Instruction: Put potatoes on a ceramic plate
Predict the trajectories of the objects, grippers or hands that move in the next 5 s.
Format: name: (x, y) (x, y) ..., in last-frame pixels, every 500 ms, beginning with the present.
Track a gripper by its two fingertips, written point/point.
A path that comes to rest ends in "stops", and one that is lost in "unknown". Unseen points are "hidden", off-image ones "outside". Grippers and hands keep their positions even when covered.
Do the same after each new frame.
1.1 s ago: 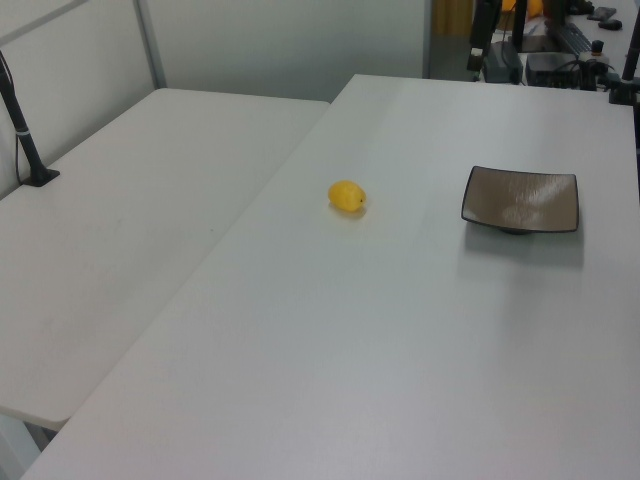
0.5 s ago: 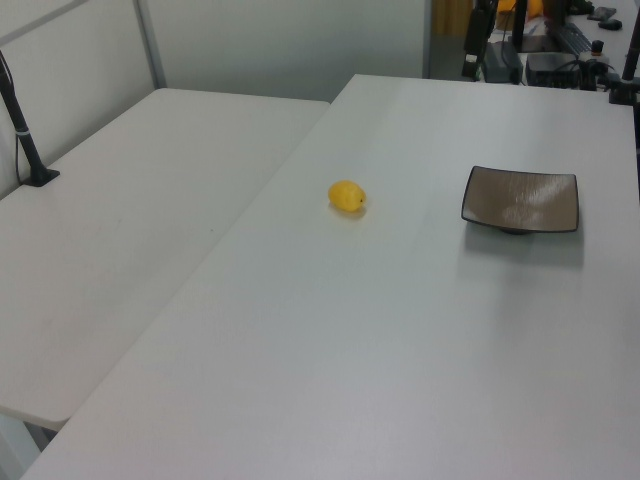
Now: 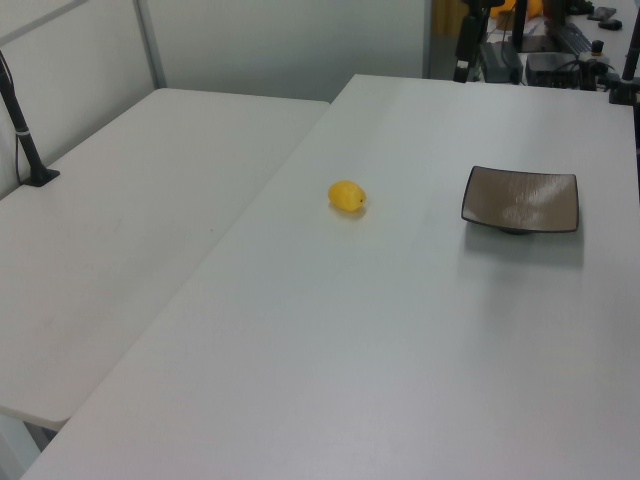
yellow potato: (347, 196) (347, 196) (347, 196) (347, 196) (347, 196) (347, 196) (349, 194) (350, 192) (351, 190) (353, 164) (398, 98)
gripper: (468, 67)/(460, 82) (447, 74)/(435, 89) (409, 93)/(394, 108) (382, 117)/(365, 134) (368, 140)/(349, 158) (363, 161)/(344, 181) (359, 174)/(341, 194) (358, 180)/(342, 201) (355, 186)/(345, 201) (352, 158)/(341, 172) (398, 94)/(386, 107)

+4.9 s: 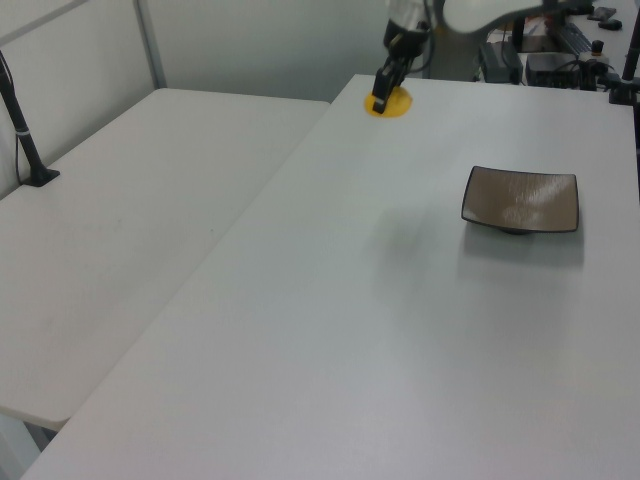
yellow potato: (388, 102) (458, 85) (505, 117) (512, 165) (515, 195) (520, 205) stops
gripper: (390, 99)/(378, 112) (459, 79)/(451, 91) (508, 116)/(503, 128) (515, 165)/(511, 178) (510, 191)/(507, 207) (517, 187)/(512, 211) (492, 135)/(482, 158) (492, 73)/(481, 90) (492, 66)/(483, 81) (464, 72)/(458, 88) (464, 71)/(458, 87)

